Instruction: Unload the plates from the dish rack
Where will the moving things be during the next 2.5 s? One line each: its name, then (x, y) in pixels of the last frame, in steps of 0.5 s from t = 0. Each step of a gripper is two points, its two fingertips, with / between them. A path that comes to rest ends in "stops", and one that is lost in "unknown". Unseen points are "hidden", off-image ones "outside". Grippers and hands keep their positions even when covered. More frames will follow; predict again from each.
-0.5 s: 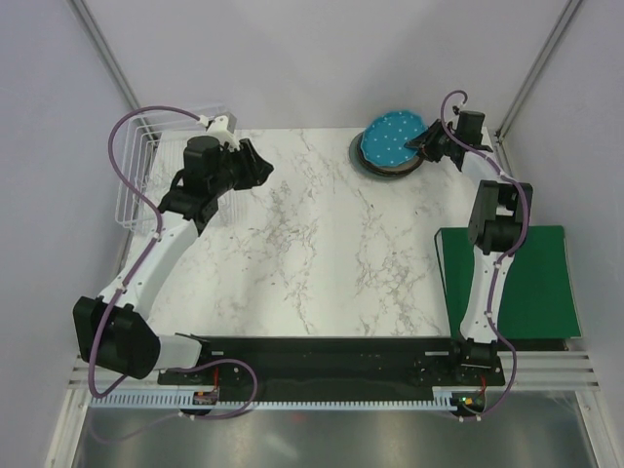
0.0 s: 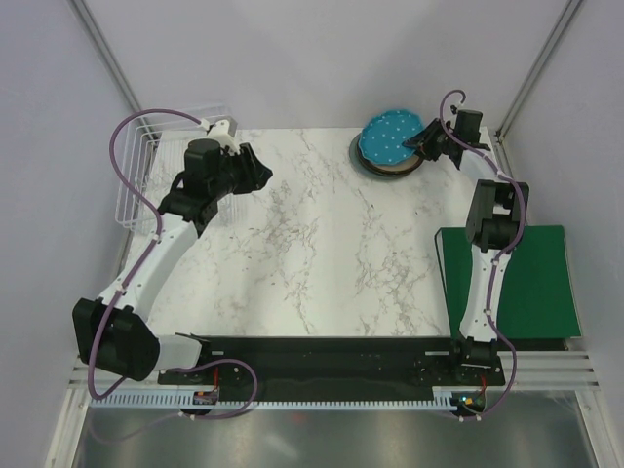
robot's left gripper: (257, 173)/(271, 172) (257, 177)/(270, 176) (256, 182)/(269, 180) (254, 183)/(267, 182) (239, 188)/(269, 187) (208, 201)/(242, 202)
robot's right gripper: (404, 144)/(407, 149) (400, 143)/(410, 154) (395, 148)/(412, 156) (400, 154)/(421, 160) (408, 157)/(436, 163) (409, 196)/(444, 195)

